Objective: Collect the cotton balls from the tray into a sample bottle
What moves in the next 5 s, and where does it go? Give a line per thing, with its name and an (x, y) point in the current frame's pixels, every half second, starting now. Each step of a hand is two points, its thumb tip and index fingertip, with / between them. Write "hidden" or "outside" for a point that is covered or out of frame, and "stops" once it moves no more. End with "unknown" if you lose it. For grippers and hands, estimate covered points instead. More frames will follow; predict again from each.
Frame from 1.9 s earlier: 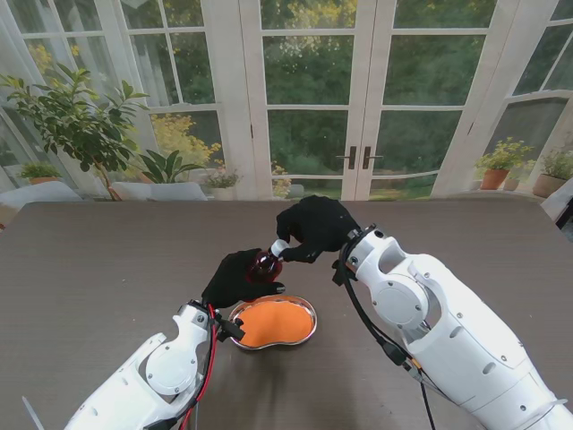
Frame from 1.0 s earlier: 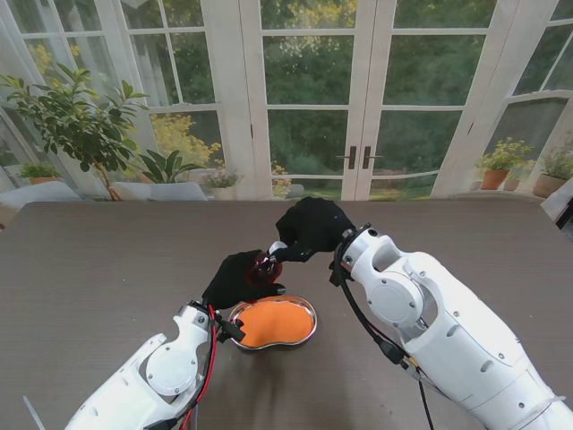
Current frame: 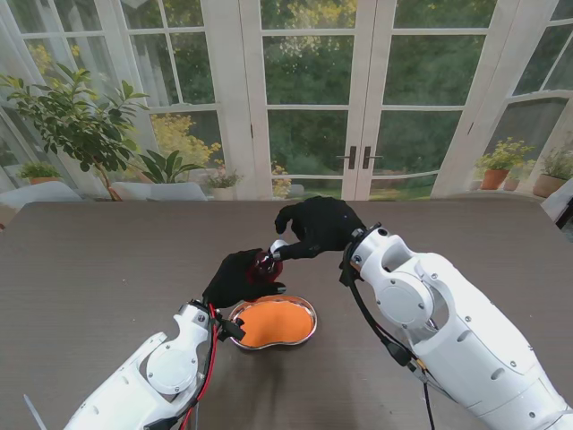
right black-gloved robot hand: (274, 256)/(279, 231) (288, 260)/(276, 234) (286, 257)/(274, 238) (284, 258)/(274, 241) (278, 259)/(277, 242) (272, 257)/(280, 243) (269, 254)/(283, 245) (265, 249)/(286, 248) (261, 240)/(292, 254) (271, 240)/(279, 228) (288, 252)/(277, 231)

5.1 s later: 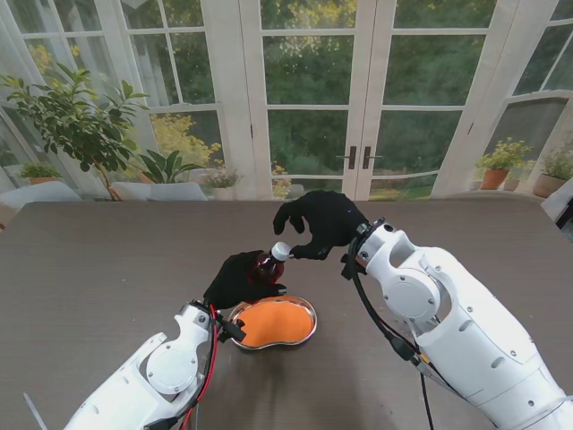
right black-gloved robot hand: (291, 254)/(278, 233) (286, 257)/(276, 239) (285, 260)/(278, 241) (275, 258)/(280, 242) (268, 251)/(284, 245) (265, 243)/(292, 253) (272, 246)/(288, 248) (282, 252)/(280, 240) (287, 256)/(275, 237) (286, 257)/(277, 240) (285, 258)/(277, 242)

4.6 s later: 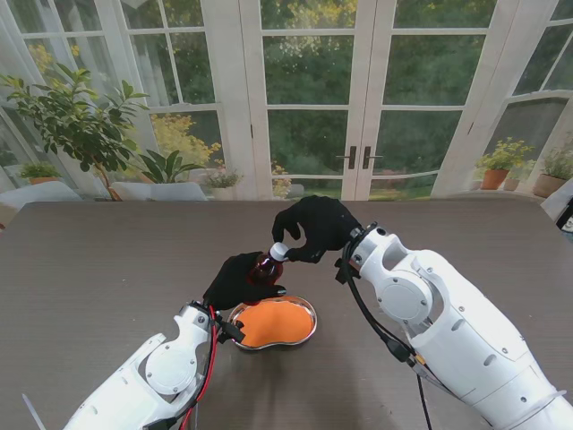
right black-gloved robot hand: (286, 257)/(278, 241) (285, 259)/(277, 242) (284, 260)/(277, 243) (282, 260)/(280, 244) (275, 258)/(284, 246) (268, 252)/(287, 248) (267, 243)/(283, 241) (265, 263)/(266, 236) (271, 269)/(267, 245) (273, 272)/(267, 252) (272, 271)/(267, 253)

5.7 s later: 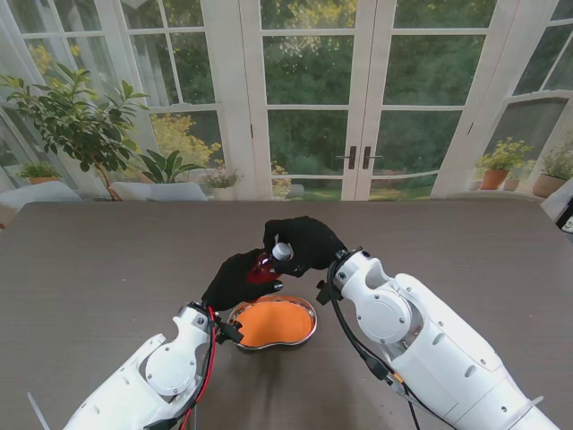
red sample bottle with white cap: (264, 271) (273, 272) (295, 271) (325, 272) (334, 276) (340, 278) stops
left black-gloved robot hand: (281, 286)/(269, 250) (280, 285)/(273, 246) (265, 280)/(260, 244) (254, 276)/(249, 246) (254, 277)/(248, 248) (254, 277)/(248, 249) stops
right black-gloved robot hand: (273, 269)/(269, 252) (279, 268)/(275, 248) (297, 265)/(294, 250) (324, 267)/(321, 251) (332, 270)/(329, 253) (337, 271)/(334, 254) (337, 270)/(334, 254) (338, 271)/(335, 254) (338, 273)/(335, 254) (338, 267)/(336, 248) (337, 239)/(341, 223)

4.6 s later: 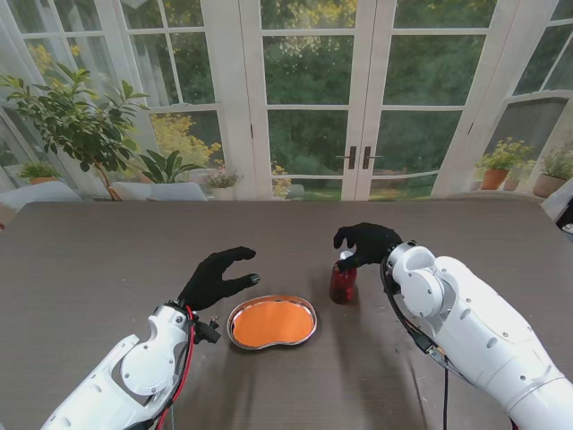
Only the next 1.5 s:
left black-gloved robot hand: (259, 279)/(255, 253) (256, 277)/(252, 250) (248, 270)/(244, 243) (246, 266)/(242, 238)
right black-gloved robot hand: (338, 265)/(337, 246) (337, 230)/(342, 215) (338, 235)/(338, 211) (342, 255)/(342, 221)

